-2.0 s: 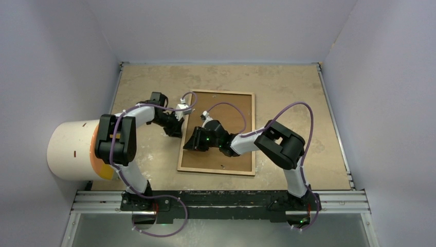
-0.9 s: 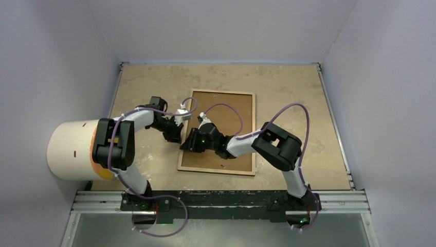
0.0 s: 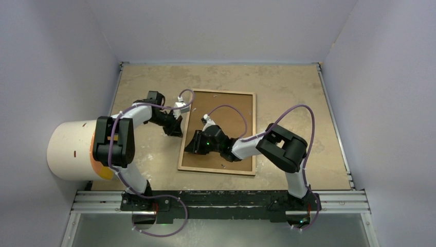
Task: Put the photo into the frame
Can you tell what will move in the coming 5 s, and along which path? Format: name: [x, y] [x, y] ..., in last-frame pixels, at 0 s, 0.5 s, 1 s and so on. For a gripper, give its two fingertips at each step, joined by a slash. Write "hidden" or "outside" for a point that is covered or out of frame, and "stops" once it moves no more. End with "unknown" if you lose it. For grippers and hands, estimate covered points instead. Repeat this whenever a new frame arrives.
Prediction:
robot's left gripper: [183, 135]/[183, 135] [183, 136]/[183, 137] [183, 136]/[183, 137] [184, 117]/[187, 121] [187, 120]/[188, 121] stops
robot's right gripper: [185, 149]/[188, 150] [183, 147]/[186, 147] [182, 146]/[186, 146] [203, 117]/[208, 119] [198, 108]/[202, 110] [194, 109]/[197, 111] [192, 109]/[195, 110] [192, 108]/[194, 109] [190, 107]/[192, 108] [193, 102]/[195, 103] [194, 104]/[196, 105]

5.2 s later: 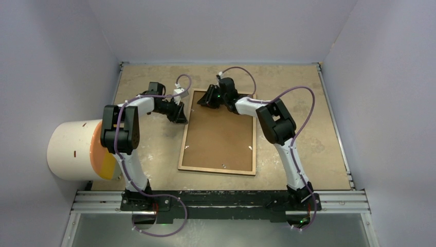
robot's right gripper: [199, 102]/[202, 104] [218, 95]/[220, 97] [216, 96]/[219, 97] [216, 94]/[218, 95] [217, 95]/[219, 97] [215, 94]/[216, 95] [214, 93]/[216, 94] [214, 93]/[216, 94] [230, 97]/[234, 99] [239, 109]/[242, 110] [244, 109]/[246, 110]

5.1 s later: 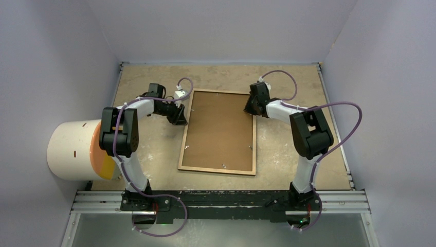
robot's left gripper: [186, 121]/[187, 123] [186, 121]/[187, 123] [186, 121]/[187, 123] [186, 121]/[187, 123] [185, 122]/[187, 124] [185, 122]/[187, 124] [185, 122]/[187, 124] [185, 122]/[187, 124] [185, 122]/[187, 125] [185, 124]/[186, 127] [183, 129]/[184, 132]
robot's right gripper: [246, 109]/[247, 110] [249, 111]/[251, 111] [251, 111]/[252, 111] [251, 120]/[254, 121] [246, 143]/[247, 144] [249, 149]/[250, 150] [248, 150]/[250, 151] [250, 148]/[252, 148] [251, 147]/[252, 147] [229, 151]/[233, 151] [221, 163]/[225, 163]

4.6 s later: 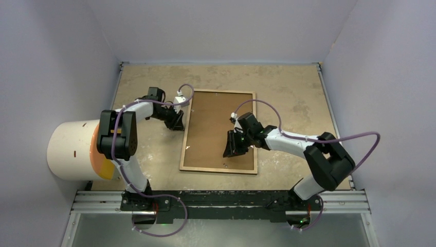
picture frame: [221, 131] [221, 131] [221, 131] [221, 131] [221, 131] [221, 131] [221, 131] [230, 132] stops
robot's left gripper: [183, 127]/[185, 129] [183, 129]/[184, 132] [183, 130]/[184, 132] [183, 130]/[184, 132] [183, 129]/[184, 132] [183, 129]/[184, 132] [182, 130]/[183, 132] [195, 137]/[196, 140] [156, 97]/[165, 106] [145, 109]/[157, 117] [145, 116]/[158, 123]
robot's right gripper: [224, 156]/[227, 156] [222, 164]/[226, 164] [222, 165]/[225, 165] [220, 165]/[223, 165] [220, 169]/[222, 168] [219, 169]/[222, 168] [204, 133]/[220, 131] [220, 122]/[238, 126] [199, 128]/[214, 126] [197, 131]/[205, 129] [198, 128]/[199, 128]

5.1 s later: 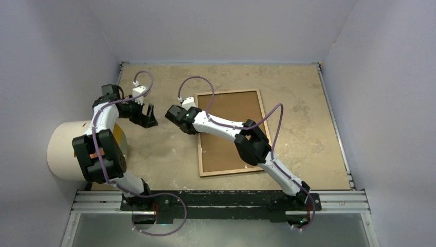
picture frame: [233, 132] [207, 127] [181, 118] [176, 112] [186, 113] [206, 109] [208, 120] [210, 124] [211, 129] [213, 133] [214, 134]
robot's left gripper: [145, 116]/[158, 123] [139, 108]/[153, 114] [129, 94]/[146, 101] [139, 86]/[156, 95] [154, 78]/[170, 88] [176, 73]/[190, 86] [164, 110]/[176, 124] [160, 114]/[171, 128] [163, 114]/[174, 128] stops
robot's right gripper: [199, 128]/[199, 128] [178, 118]/[179, 118] [159, 97]/[159, 98] [163, 82]/[163, 82] [177, 82]/[177, 82] [203, 77]/[208, 86] [227, 104]/[231, 108] [232, 118]/[236, 121] [236, 122]/[240, 124] [237, 130]/[247, 137] [250, 127]/[266, 135]

